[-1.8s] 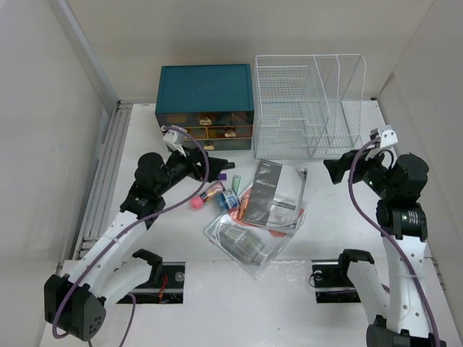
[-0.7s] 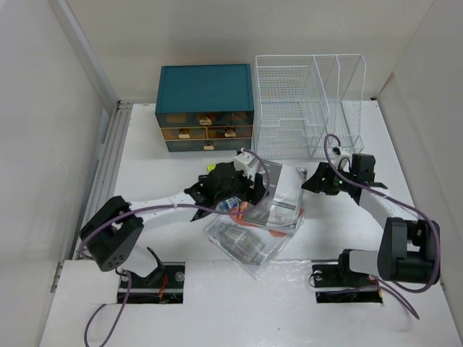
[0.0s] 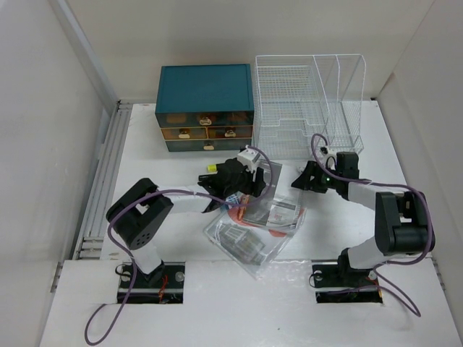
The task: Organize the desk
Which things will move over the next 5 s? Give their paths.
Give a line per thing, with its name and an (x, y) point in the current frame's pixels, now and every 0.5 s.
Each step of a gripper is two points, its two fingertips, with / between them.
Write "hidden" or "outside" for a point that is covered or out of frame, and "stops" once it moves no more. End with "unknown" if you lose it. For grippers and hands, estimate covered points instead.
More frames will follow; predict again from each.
grey setup guide booklet: (275, 195) (273, 195) (273, 195) (274, 195) (275, 194) (279, 190) (288, 183) (295, 165) (298, 116) (295, 95) (292, 86)
robot's left gripper: (252, 177)/(264, 183) (256, 184)/(266, 189) (253, 181)/(263, 185) (252, 181)/(261, 185) (255, 181)/(261, 184) (257, 181)/(264, 184) (258, 167)/(274, 176) (250, 143)/(266, 154) (234, 154)/(250, 164) stops
robot's right gripper: (291, 184)/(302, 186) (290, 183)/(301, 185) (290, 182)/(300, 184) (290, 182)/(300, 184) (290, 183)/(296, 184) (293, 179)/(294, 179) (301, 166)/(302, 166) (309, 154)/(310, 153) (317, 103)/(319, 102) (309, 76)/(311, 75) (306, 71)/(308, 71)

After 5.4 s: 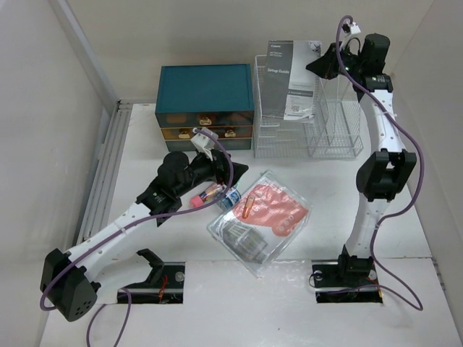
grey setup guide booklet: (292, 80) (290, 88) (289, 93) stops
clear pouch with red document: (259, 224) (259, 224) (259, 224) (259, 224) (259, 224) (259, 224) (259, 224) (258, 224) (257, 225) (255, 226) (264, 209)
robot's left gripper: (231, 155)/(247, 166) (231, 155)/(247, 166) (232, 156)/(248, 167) (249, 193)/(254, 199) (254, 210)/(259, 217) (254, 209)/(259, 216) (250, 211)/(256, 218) (252, 212)/(258, 219) (259, 212)/(263, 217) (264, 213)/(267, 217) (265, 211)/(272, 219)
robot's right gripper: (307, 66)/(308, 65) (300, 65)/(315, 61) (308, 76)/(319, 70) (290, 179)/(298, 159) (283, 192)/(296, 185) (287, 193)/(303, 191) (288, 196)/(304, 196) (285, 196)/(300, 197) (282, 201)/(295, 200) (289, 204)/(289, 204) (297, 190)/(297, 190)

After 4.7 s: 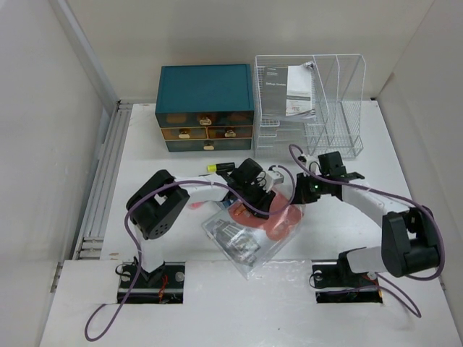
clear pouch with red document: (254, 226) (271, 196) (288, 165) (290, 164) (288, 167) (272, 173) (271, 168) (270, 157) (272, 153) (281, 136) (334, 82)
robot's left gripper: (263, 213)/(268, 218) (264, 208)/(272, 219) (255, 205)/(265, 217) (253, 190)/(265, 203) (234, 155)/(250, 172) (244, 169)/(247, 174) (242, 176)/(243, 178) (237, 166)/(237, 168) (239, 167)/(240, 168) (239, 152)/(244, 166) (215, 141)/(233, 163)
robot's right gripper: (289, 202)/(289, 202) (302, 181)/(302, 181) (315, 157)/(315, 157) (322, 154)/(322, 154) (320, 158)/(320, 158) (307, 163)/(307, 163) (304, 167)/(318, 138) (301, 146)/(318, 125) (293, 154)/(295, 134) (296, 146)/(296, 146) (350, 78)/(350, 78)

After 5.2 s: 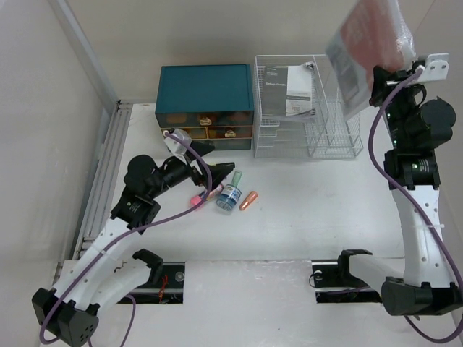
clear pouch with red document: (370, 52) (359, 61) (339, 76) (333, 81) (331, 80) (329, 84) (328, 91) stops
robot's left gripper: (214, 146)/(232, 167) (212, 148)/(230, 169) (212, 149)/(230, 170) (212, 149)/(230, 171) (212, 151)/(230, 172) (214, 151)/(232, 171) (214, 151)/(232, 171) (214, 151)/(232, 171) (212, 151)/(231, 171) (195, 149)/(219, 160) (182, 150)/(209, 155)
robot's right gripper: (377, 65)/(377, 65) (366, 70)/(366, 70) (340, 82)/(340, 82) (336, 85)/(336, 85) (333, 84)/(333, 84) (335, 81)/(335, 81) (326, 92)/(335, 90) (331, 89)/(350, 86) (348, 83)/(374, 79) (296, 150)/(303, 139) (252, 198)/(254, 177)

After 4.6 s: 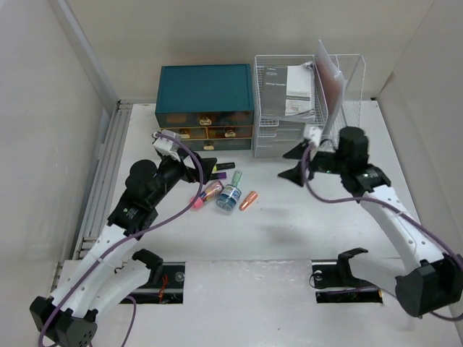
small blue jar: (229, 197) (229, 197) (229, 197) (229, 197) (227, 197) (228, 197) (232, 188) (256, 140) (268, 119) (267, 122) (268, 124)
clear tube with pink cap: (207, 195) (207, 195) (207, 195) (207, 195) (205, 194) (206, 195) (207, 195) (211, 199) (216, 206) stops
robot's left gripper: (191, 149)/(216, 158) (179, 150)/(206, 155) (174, 151)/(202, 154) (174, 151)/(202, 154) (174, 151)/(202, 154) (174, 151)/(202, 154) (174, 152)/(201, 154) (181, 152)/(203, 149) (189, 133)/(210, 130) (194, 125)/(212, 122) (200, 123)/(208, 122)
robot's right gripper: (277, 174)/(281, 157) (247, 191)/(252, 172) (234, 197)/(244, 179) (228, 204)/(240, 188) (223, 204)/(237, 188) (223, 205)/(237, 190) (227, 200)/(239, 186) (250, 132)/(267, 119) (259, 130)/(274, 119) (263, 129)/(277, 119) (264, 131)/(277, 121)

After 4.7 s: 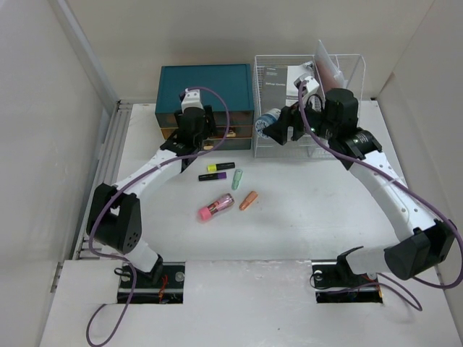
small blue jar: (268, 123) (267, 124) (267, 126) (267, 127) (267, 127) (267, 129) (267, 129) (245, 120) (231, 117) (228, 124) (227, 129)
clear tube with pink cap: (216, 207) (215, 205) (213, 202) (212, 200) (217, 208) (216, 207) (211, 200) (211, 199) (212, 201) (216, 206) (215, 206)
translucent drawer of teal organizer: (205, 112) (206, 112) (206, 111) (206, 111) (206, 111) (206, 111) (206, 111) (204, 121) (202, 128) stops
robot's left gripper: (194, 125)/(210, 123) (201, 123)/(203, 123) (197, 126)/(212, 124) (199, 114)/(211, 112) (199, 119)/(212, 117) (203, 124)/(212, 122) (202, 125)/(212, 123) (198, 139)/(208, 138) (199, 146)/(209, 145) stops
robot's right gripper: (264, 129)/(277, 119) (264, 131)/(277, 121) (263, 132)/(276, 122) (263, 134)/(275, 124) (263, 134)/(275, 124) (263, 135)/(275, 125) (263, 135)/(275, 126) (255, 132)/(268, 123) (225, 124)/(241, 117) (220, 124)/(240, 120) (220, 123)/(243, 120)

